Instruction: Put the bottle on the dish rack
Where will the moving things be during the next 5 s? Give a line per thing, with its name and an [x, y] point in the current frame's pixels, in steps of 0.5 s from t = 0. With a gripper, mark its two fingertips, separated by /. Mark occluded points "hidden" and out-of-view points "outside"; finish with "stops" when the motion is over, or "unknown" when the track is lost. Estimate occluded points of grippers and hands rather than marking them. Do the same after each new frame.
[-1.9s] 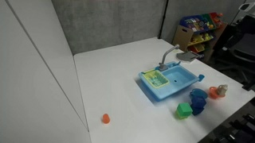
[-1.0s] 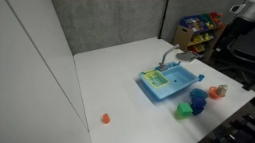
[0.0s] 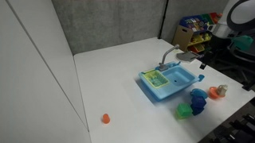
gripper: [208, 64]/[202, 69] [214, 73]/[206, 79] [219, 79]/[207, 84] [219, 80]/[208, 84] [224, 85]/[211, 90] [224, 91]/[212, 95] [223, 94]/[210, 98] [223, 90]/[209, 93] [228, 81]/[213, 83] [237, 83]/[221, 83] [242, 87]/[225, 86]

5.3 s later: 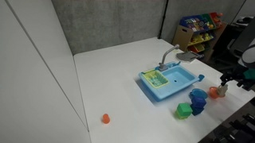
small beige bottle: [222, 90] [222, 90] [222, 90] [222, 90] [219, 86] [211, 80] [200, 75] [193, 74] [192, 74] [190, 72] [182, 71]
gripper: [238, 87]/[223, 86] [235, 87]/[220, 87] [233, 90]/[219, 89] [228, 90]/[220, 90] [224, 87]/[219, 87] [217, 80]/[212, 80] [203, 74]/[199, 75] [196, 73]/[192, 74] [196, 73]/[192, 74] [195, 72]/[191, 72] [186, 70]/[182, 71]

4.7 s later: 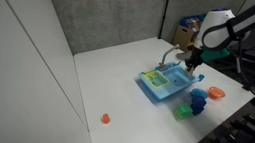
small beige bottle: [189, 71] [178, 71] [165, 73] [163, 76] [163, 79] [162, 79] stops
gripper: [193, 70]/[189, 71] [181, 70]/[178, 71] [169, 72]/[165, 73] [166, 76]/[163, 77] [166, 78]/[162, 79] [166, 79]/[162, 80] [168, 77]/[160, 80] [170, 71]/[159, 73] [176, 62]/[165, 65] [185, 54]/[173, 56] [194, 43]/[183, 45]

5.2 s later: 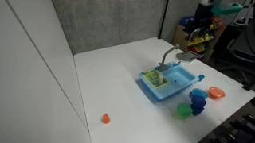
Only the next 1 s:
gripper: [199, 38]/[187, 40] [217, 24]/[204, 27] [225, 19]/[211, 20]

